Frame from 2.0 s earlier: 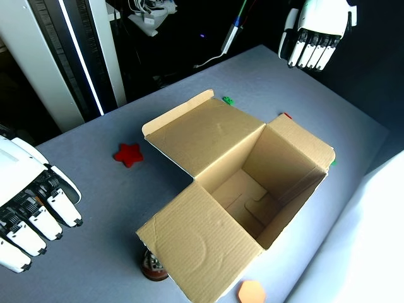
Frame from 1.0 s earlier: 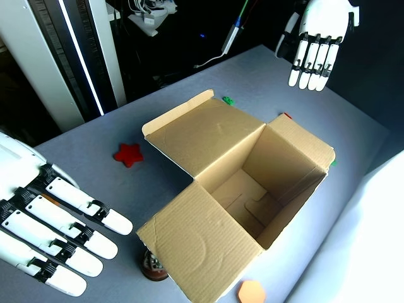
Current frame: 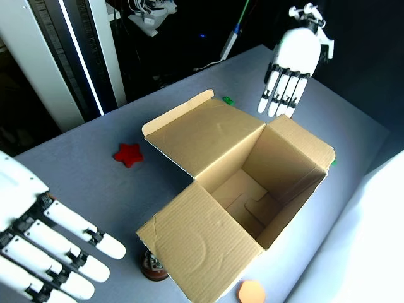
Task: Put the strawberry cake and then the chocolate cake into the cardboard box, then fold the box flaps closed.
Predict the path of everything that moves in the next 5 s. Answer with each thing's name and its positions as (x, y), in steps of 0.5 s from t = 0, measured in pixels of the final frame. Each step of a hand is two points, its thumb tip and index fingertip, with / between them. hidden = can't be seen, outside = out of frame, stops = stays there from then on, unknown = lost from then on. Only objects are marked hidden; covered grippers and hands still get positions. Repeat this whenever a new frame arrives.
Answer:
strawberry cake: hidden hidden hidden hidden hidden hidden hidden hidden (308, 110) (311, 108) (315, 106)
left robot hand: (58, 220)/(123, 255) (79, 231)/(144, 252) (77, 232)/(140, 259) (77, 232)/(141, 258) (78, 232)/(142, 256) (77, 232)/(141, 258) (76, 232)/(140, 258) (78, 231)/(141, 256) (76, 231)/(138, 259) stops
right robot hand: (266, 83)/(260, 112) (264, 103)/(259, 129) (271, 116)/(274, 139) (275, 125)/(277, 146) (273, 130)/(274, 148) (274, 133)/(275, 147) (275, 133)/(272, 143) (289, 126)/(290, 135) (298, 117)/(300, 126) (303, 111)/(301, 120) (305, 107)/(299, 116)

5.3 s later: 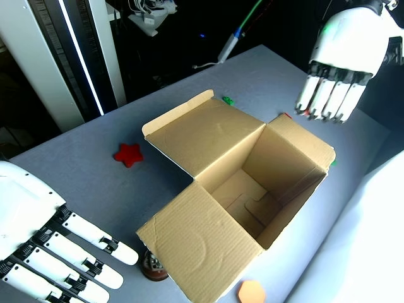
strawberry cake: (318, 104) (299, 126) (280, 148) (257, 172) (232, 198) (229, 202) (230, 198) stops
chocolate cake: (156, 263) (156, 263) (156, 263) (156, 263) (156, 263) hidden hidden hidden (148, 256) (131, 276) (152, 234)
left robot hand: (74, 231)/(136, 261) (73, 232)/(131, 269) (71, 233)/(126, 277) (91, 230)/(138, 275) (124, 225)/(161, 266) (139, 234)/(173, 270) (146, 241)/(177, 272) (146, 245)/(172, 270) (142, 243)/(166, 272) (123, 258)/(149, 296) (147, 222)/(190, 252)
right robot hand: (307, 105)/(298, 114) (285, 125)/(275, 136) (264, 145)/(251, 159) (260, 145)/(249, 174) (268, 130)/(261, 185) (280, 104)/(291, 159) (282, 82)/(300, 129) (272, 71)/(288, 114) (258, 70)/(276, 110) (260, 74)/(278, 112) (259, 79)/(275, 117)

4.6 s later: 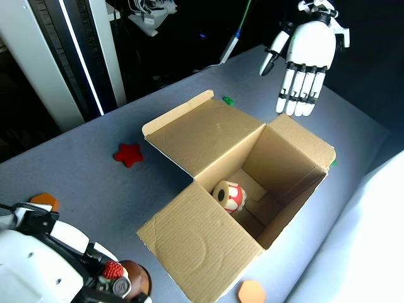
chocolate cake: (127, 282) (158, 222) hidden hidden hidden hidden (246, 228) stops
left robot hand: (118, 262)/(145, 301) (155, 211)/(201, 240) (210, 180)/(245, 194) (243, 159)/(270, 166) (204, 143)/(297, 159) (204, 151)/(295, 176) (141, 214)/(167, 262) (108, 247)/(112, 302) (119, 238)/(133, 294) (138, 218)/(161, 279) (157, 198)/(188, 263)
right robot hand: (261, 75)/(279, 112) (258, 80)/(274, 119) (261, 89)/(280, 121) (263, 95)/(286, 124) (264, 98)/(289, 126) (267, 99)/(295, 128) (277, 90)/(308, 122) (266, 91)/(290, 130) (256, 98)/(272, 141) (256, 106)/(269, 150) (256, 113)/(267, 158)

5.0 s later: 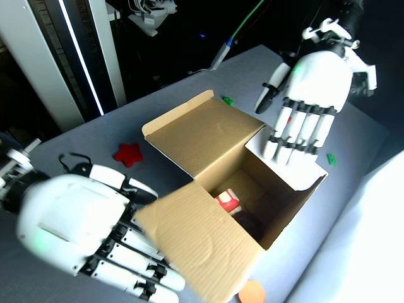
cardboard box: (237, 189) (241, 178) (243, 179) (241, 177) (248, 180) (255, 183) (260, 186) (258, 189) (256, 193) stops
left robot hand: (157, 198)/(188, 263) (186, 150)/(242, 186) (187, 146)/(241, 175) (187, 158)/(237, 208) (161, 167)/(205, 230) (135, 176)/(173, 251) (114, 183)/(147, 267) (115, 182)/(150, 263) (116, 182)/(151, 259) (118, 177)/(148, 250) (119, 169)/(127, 220)
right robot hand: (256, 113)/(267, 158) (280, 102)/(302, 146) (282, 94)/(300, 134) (245, 86)/(247, 128) (237, 83)/(240, 124) (229, 80)/(233, 120) (226, 81)/(231, 121) (241, 103)/(251, 148) (257, 125)/(272, 175) (268, 98)/(285, 143) (254, 76)/(266, 106)

